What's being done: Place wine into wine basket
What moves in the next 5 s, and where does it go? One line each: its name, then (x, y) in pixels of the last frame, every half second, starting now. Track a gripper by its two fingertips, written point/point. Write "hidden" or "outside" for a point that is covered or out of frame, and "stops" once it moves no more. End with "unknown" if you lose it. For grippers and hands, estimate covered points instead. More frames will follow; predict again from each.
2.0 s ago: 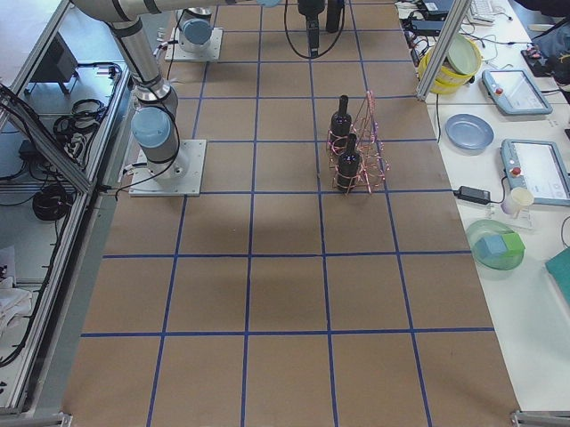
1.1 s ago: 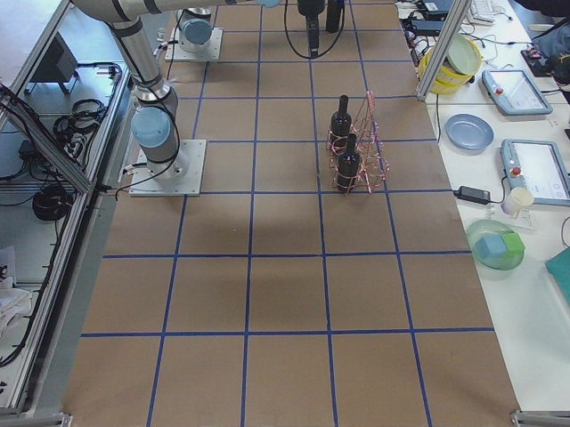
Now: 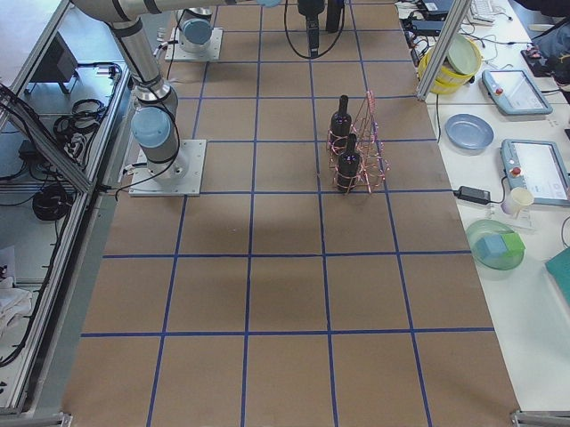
dark wine bottle: (334, 11) (334, 11) (333, 11) (322, 24) (307, 42) (295, 59) (291, 68) stops
robot's left gripper: outside outside outside outside (302, 15)/(303, 19) (292, 37)/(293, 41) (288, 45)/(289, 50) (289, 48)/(290, 53) (289, 49)/(290, 54) (289, 50)/(290, 55) (290, 45)/(292, 55)

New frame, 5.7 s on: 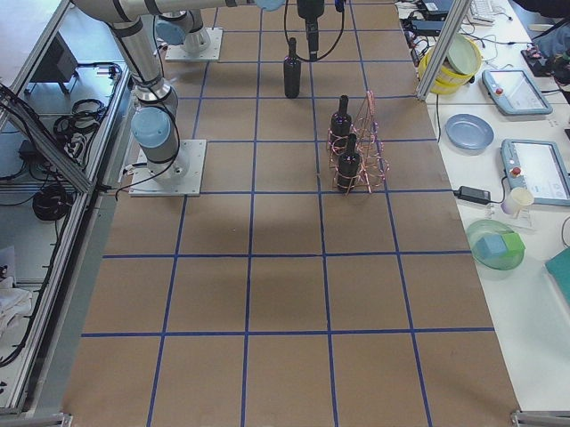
robot's left gripper: (312, 5)/(314, 14) outside outside stops
robot's right gripper: (312, 42)/(314, 59) (311, 41)/(313, 58) (305, 33)/(305, 50) (296, 26)/(294, 41) (300, 29)/(298, 42) (296, 36)/(295, 49) (294, 41)/(292, 54) (292, 41)/(291, 55) (291, 46)/(291, 54) (292, 48)/(292, 52) (296, 44)/(295, 49)

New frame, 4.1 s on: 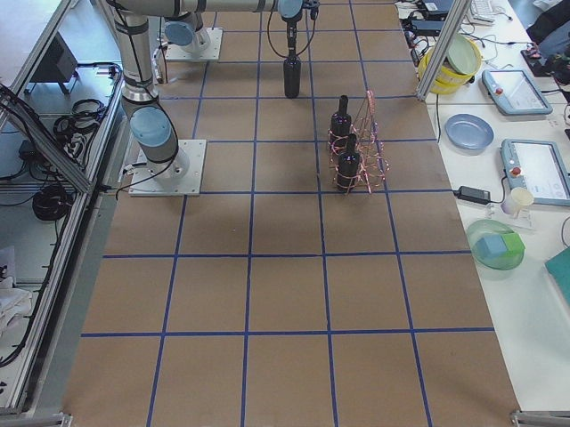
dark wine bottle: (292, 71) (295, 68) (298, 66) (302, 75) (307, 83) (314, 93) (328, 107) (339, 115) (349, 122) (351, 127) (350, 131)
robot's right gripper: (291, 48)/(291, 54) (292, 47)/(292, 52) (297, 43)/(296, 48) (305, 40)/(304, 46) (310, 47)/(309, 53) (316, 64)/(316, 71) (332, 78)/(332, 85) (353, 91)/(354, 99) (355, 96)/(355, 103) stops

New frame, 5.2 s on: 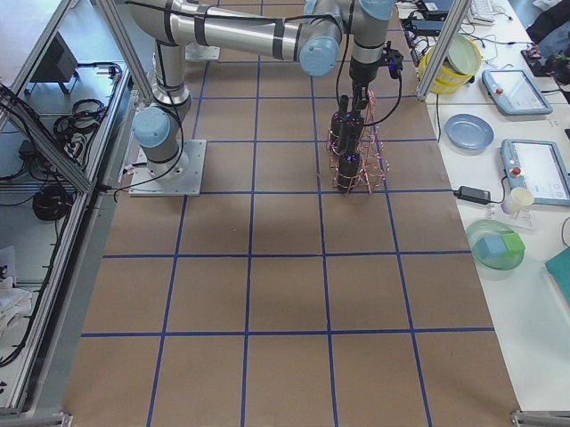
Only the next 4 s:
dark wine bottle: (350, 133) (347, 144) (345, 147) stops
robot's right gripper: (355, 105)/(356, 113) (354, 117)/(355, 124) (354, 119)/(355, 126) (353, 110)/(357, 129) (349, 91)/(353, 111) (319, 57)/(320, 77) (305, 49)/(306, 69) (305, 36)/(304, 54) (308, 34)/(310, 52)

